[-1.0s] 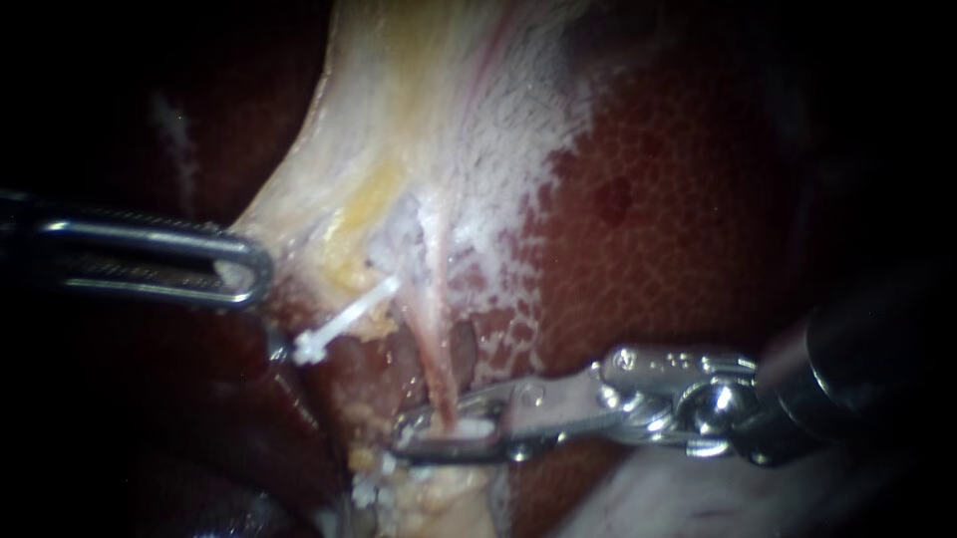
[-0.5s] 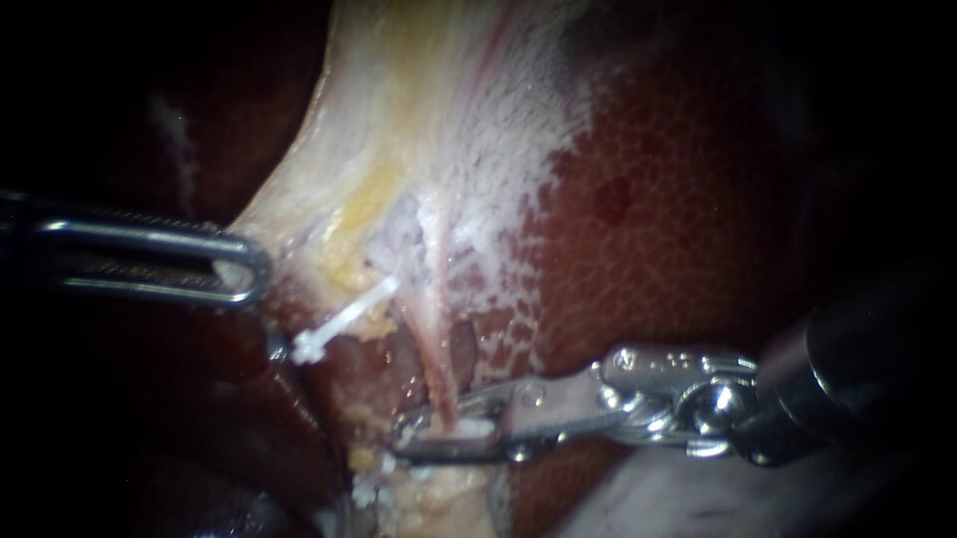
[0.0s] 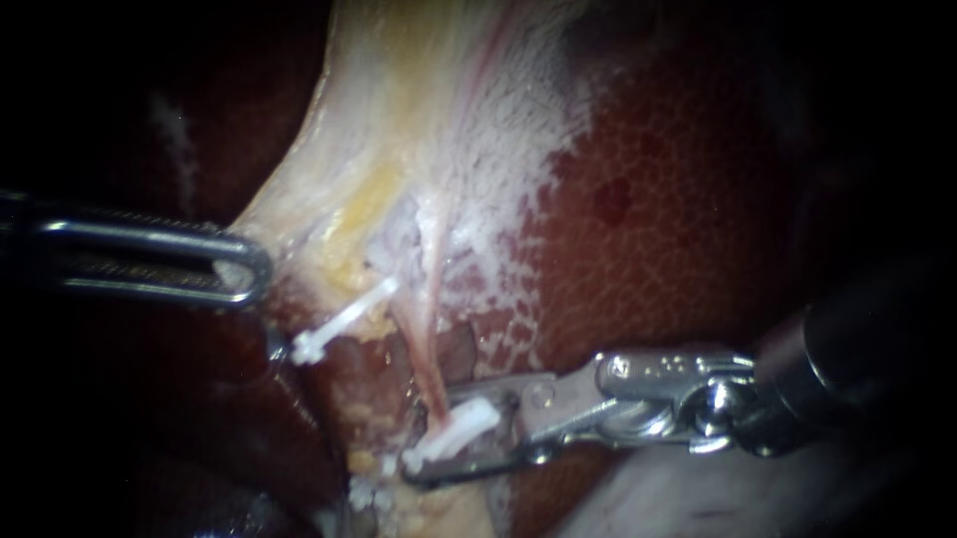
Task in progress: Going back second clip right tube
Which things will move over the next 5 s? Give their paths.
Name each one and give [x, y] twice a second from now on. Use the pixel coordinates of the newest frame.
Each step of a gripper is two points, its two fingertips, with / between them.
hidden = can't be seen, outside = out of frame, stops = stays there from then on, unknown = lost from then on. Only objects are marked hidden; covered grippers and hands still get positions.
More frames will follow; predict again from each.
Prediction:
white surgical clip: [450, 429] [450, 420] [436, 420] [432, 423] [455, 418] [466, 413] [468, 412] [457, 414] [446, 416] stops
white surgical clip: [456, 438] [455, 429] [441, 429] [438, 433] [461, 426] [473, 421] [475, 420] [463, 425] [451, 429] stops
right gripper: [417, 396]/[407, 480] [421, 372]/[406, 473] [407, 373]/[391, 471] [407, 382]/[385, 470] [425, 384]/[409, 469] [445, 377]/[426, 467] [451, 374]/[430, 468] [437, 378]/[415, 473] [424, 383]/[400, 477] [435, 375]/[408, 468] [482, 353]/[457, 449]

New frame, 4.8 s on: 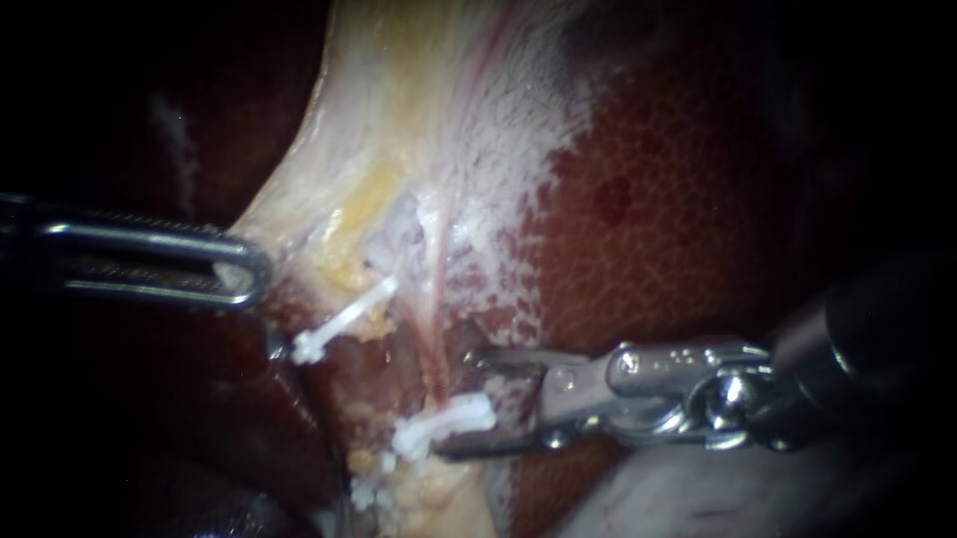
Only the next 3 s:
white surgical clip: [441, 415] [440, 415] [438, 415] [440, 414] [448, 409] [459, 402] [464, 402]
white surgical clip: [447, 429] [446, 429] [444, 429] [446, 428] [454, 422] [463, 414] [467, 414]
slender white surgical clip: [342, 321] [341, 321] [339, 320] [342, 319] [367, 314] [406, 308] [432, 311]
thin pink tube: [431, 359] [429, 359] [429, 359] [430, 358] [442, 354] [458, 350] [467, 350]
pale yellowish gallbladder: [390, 157] [389, 157] [389, 157] [390, 156] [400, 154] [416, 152] [428, 152]
left gripper: [269, 282]/[263, 263] [266, 282]/[260, 263] [265, 281]/[259, 262] [269, 280]/[263, 260] [295, 284]/[290, 265] [335, 292]/[330, 274] [365, 302]/[360, 284]
right gripper: [465, 359]/[434, 451] [507, 344]/[492, 445] [541, 302]/[532, 411] [561, 292]/[552, 402] [570, 291]/[562, 402] stops

